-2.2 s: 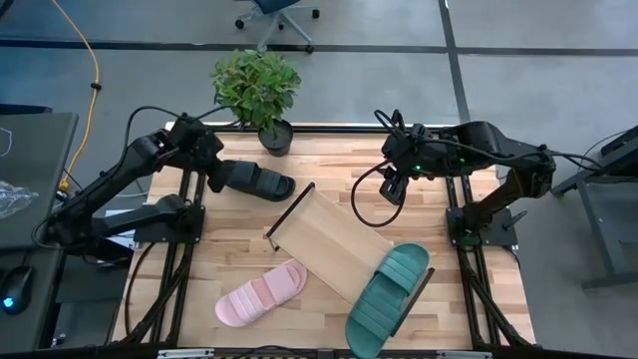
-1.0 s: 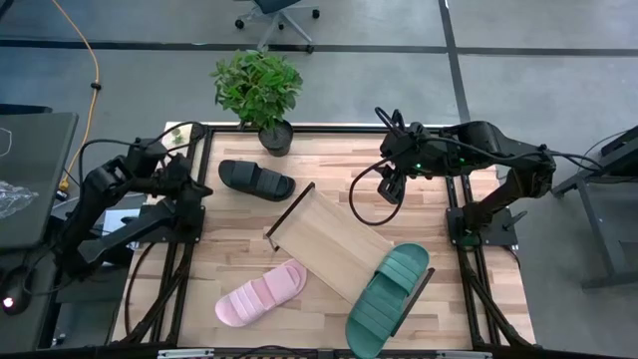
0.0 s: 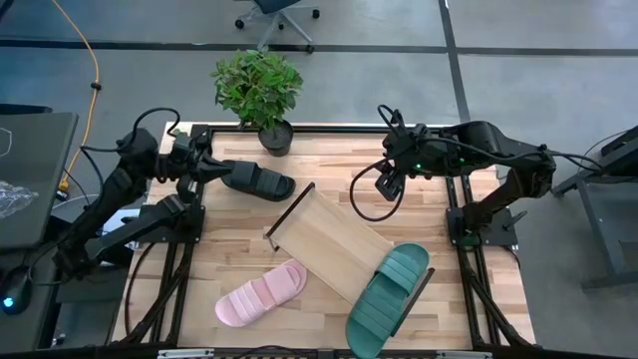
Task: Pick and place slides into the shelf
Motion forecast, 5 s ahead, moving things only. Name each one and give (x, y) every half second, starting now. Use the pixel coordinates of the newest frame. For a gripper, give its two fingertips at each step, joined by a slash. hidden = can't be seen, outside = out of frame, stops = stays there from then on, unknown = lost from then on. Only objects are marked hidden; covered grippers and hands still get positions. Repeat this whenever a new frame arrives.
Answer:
robot's left gripper: (233, 169)/(232, 170) (239, 190)/(239, 190) (254, 228)/(254, 229) (250, 266)/(250, 267) (256, 287)/(256, 288) (238, 295)/(238, 296) (223, 310)/(224, 311) (228, 314)/(228, 314) (235, 320)/(237, 322) (229, 315)/(237, 323) (236, 312)/(243, 319)
robot's right gripper: (376, 166)/(384, 156) (379, 166)/(387, 156) (379, 168)/(387, 158) (380, 180)/(385, 168) (380, 181)/(384, 169) (380, 181)/(384, 169) (380, 181)/(384, 169) (379, 185)/(382, 172) (375, 187)/(378, 175) stops

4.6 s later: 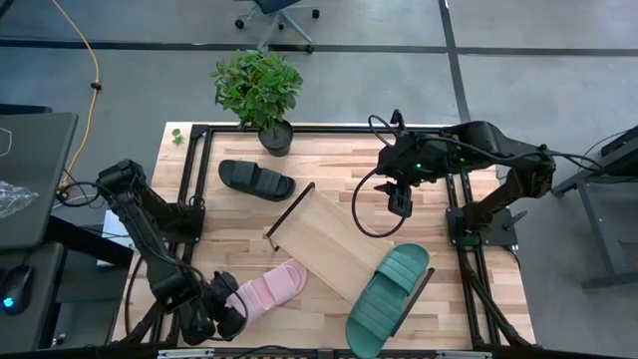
pink slide sandal: (261, 293) (262, 293) (265, 292) (271, 288) (276, 285) (280, 281) (280, 281) (280, 282) (280, 284) (279, 287) (274, 293)
robot's left gripper: (230, 314)/(238, 322) (237, 311)/(245, 318) (243, 304)/(250, 311) (250, 296)/(258, 302) (254, 291)/(262, 297) (265, 286)/(271, 292) (266, 287)/(270, 291) (268, 290)/(268, 291) (269, 300)/(269, 300) (267, 300)/(267, 300) (259, 303)/(259, 303)

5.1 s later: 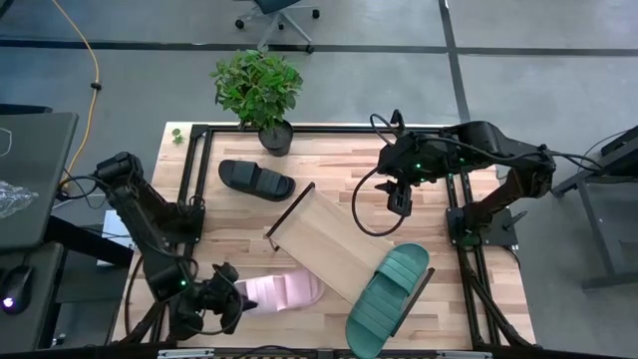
pink slide sandal: (273, 294) (263, 309) (266, 296) (269, 283) (281, 261) (291, 244) (298, 234) (309, 225) stops
robot's left gripper: (257, 305)/(257, 305) (242, 318)/(242, 318) (234, 313)/(234, 313) (237, 297)/(237, 297) (247, 277)/(247, 277) (266, 266)/(266, 266) (274, 256)/(274, 256) (293, 246)/(293, 246) (302, 252)/(302, 252) (298, 251)/(298, 251) (300, 244)/(300, 244)
robot's right gripper: (376, 187)/(379, 174) (378, 187)/(380, 174) (378, 187)/(381, 175) (378, 184)/(382, 172) (378, 184)/(382, 172) (384, 178)/(388, 165) (398, 155)/(404, 143) (399, 158)/(404, 145) (399, 167)/(401, 154) stops

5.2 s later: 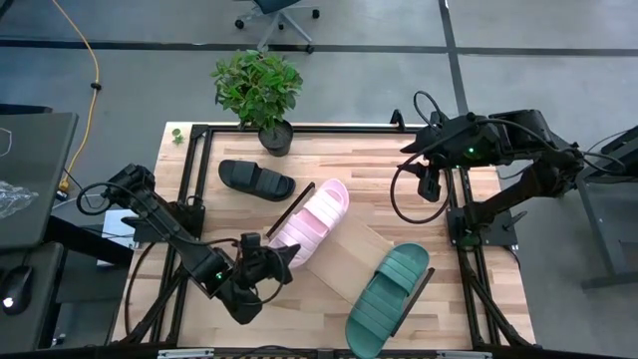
robot's left gripper: (300, 244)/(300, 244) (298, 244)/(298, 244) (298, 243)/(298, 243) (297, 243)/(298, 243) (296, 243)/(299, 244) (296, 244)/(299, 244) (289, 241)/(292, 242) (290, 242)/(293, 243) stops

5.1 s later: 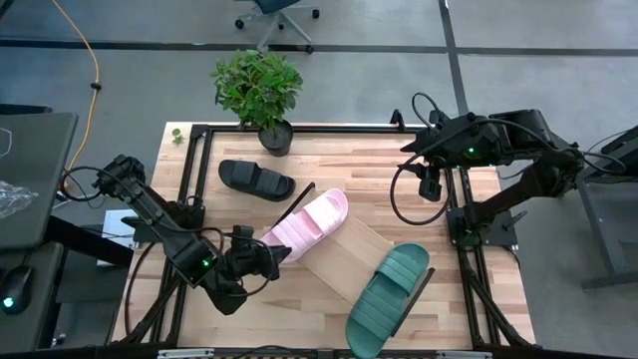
robot's left gripper: (286, 246)/(292, 248) (282, 248)/(287, 250) (269, 226)/(274, 230) (249, 212)/(253, 218) (217, 199)/(222, 205) (207, 194)/(212, 199) (208, 180)/(212, 185) (222, 183)/(225, 187) (231, 180)/(231, 186) (237, 177)/(237, 185) (243, 170)/(243, 178)
robot's right gripper: (398, 166)/(401, 152) (398, 166)/(401, 152) (398, 166)/(401, 152) (398, 160)/(402, 147) (395, 152)/(401, 141) (382, 153)/(390, 142) (369, 155)/(377, 144) (369, 146)/(376, 135) (370, 145)/(375, 134) (367, 138)/(374, 128) (368, 130)/(376, 122)

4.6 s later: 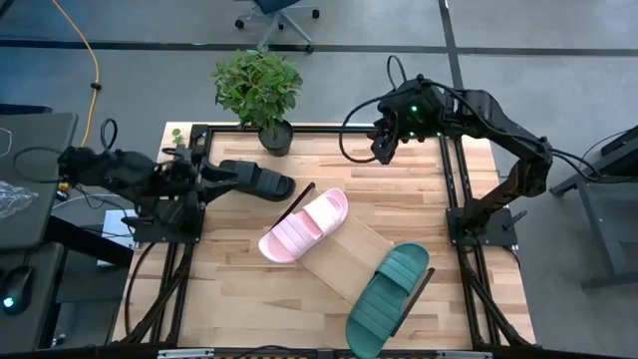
robot's left gripper: (240, 175)/(240, 184) (243, 167)/(243, 176) (237, 161)/(238, 169) (227, 159)/(230, 167) (223, 158)/(226, 165) (224, 160)/(228, 167) (226, 169)/(229, 175) (226, 175)/(231, 179) (227, 174)/(232, 177) (230, 172)/(236, 175) (225, 171)/(231, 174)

